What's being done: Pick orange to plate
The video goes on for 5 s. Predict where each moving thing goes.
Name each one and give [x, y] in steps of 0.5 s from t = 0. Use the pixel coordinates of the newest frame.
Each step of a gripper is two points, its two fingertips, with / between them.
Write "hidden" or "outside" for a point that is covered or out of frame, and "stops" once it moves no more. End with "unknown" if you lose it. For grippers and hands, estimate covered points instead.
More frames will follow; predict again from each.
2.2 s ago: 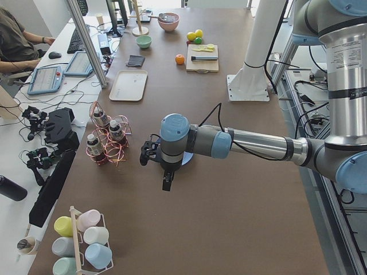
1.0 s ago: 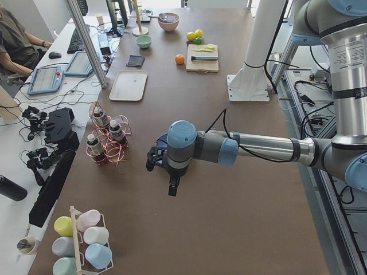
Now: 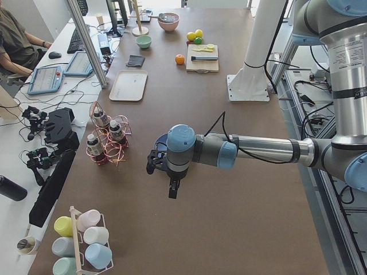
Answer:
blue plate: [174, 150] [174, 150] [174, 150] [174, 150] [174, 150] [169, 134] [171, 115] [180, 96] [186, 84] [187, 83] [188, 82]
robot's left gripper: [173, 195]/[177, 175] [170, 187]/[173, 169] [168, 180]/[170, 163] [168, 173]/[169, 158] [168, 167]/[169, 162] [166, 156]/[166, 155] [166, 125]/[166, 125] [179, 102]/[179, 102] [190, 95]/[190, 95] [190, 94]/[190, 94] [191, 98]/[189, 90]
robot's right gripper: [186, 7]/[184, 3] [186, 7]/[184, 3] [187, 7]/[185, 4] [187, 7]/[185, 4] [189, 8]/[187, 4] [190, 9]/[187, 5] [185, 9]/[183, 5] [178, 15]/[176, 11] [177, 27]/[174, 24] [179, 47]/[177, 42] [181, 61]/[179, 55]

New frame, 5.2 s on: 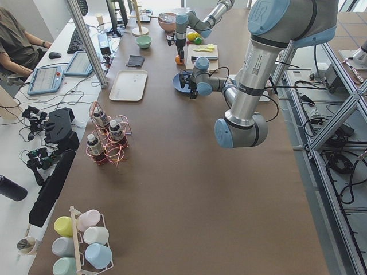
orange: [180, 59] [183, 63] [185, 67] [187, 72] [189, 77] [191, 82] stops
robot's left gripper: [191, 98]/[189, 89] [190, 98]/[189, 89] [181, 97]/[180, 88] [167, 110]/[167, 99] [165, 111]/[165, 100] [164, 111]/[165, 100] [153, 112]/[154, 100] [142, 128]/[146, 116] [145, 155]/[151, 137] [150, 163]/[156, 144] [152, 168]/[157, 149]
robot's right gripper: [181, 63]/[179, 57] [180, 63]/[179, 58] [180, 62]/[179, 57] [188, 79]/[187, 73] [191, 86]/[190, 80] [191, 86]/[189, 79] [184, 75]/[183, 68] [171, 38]/[170, 33] [181, 15]/[179, 11] [187, 8]/[184, 4] [188, 6]/[186, 2]

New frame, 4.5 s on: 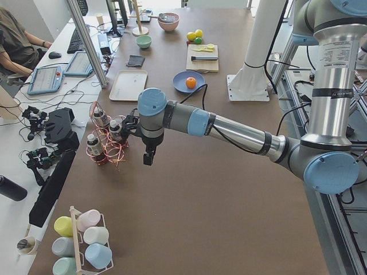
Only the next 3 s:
robot's left gripper: [150, 163]/[156, 144] [152, 168]/[157, 149] [153, 171]/[158, 152] [153, 174]/[158, 154] [153, 174]/[158, 154] [152, 173]/[157, 153] [155, 178]/[159, 158]

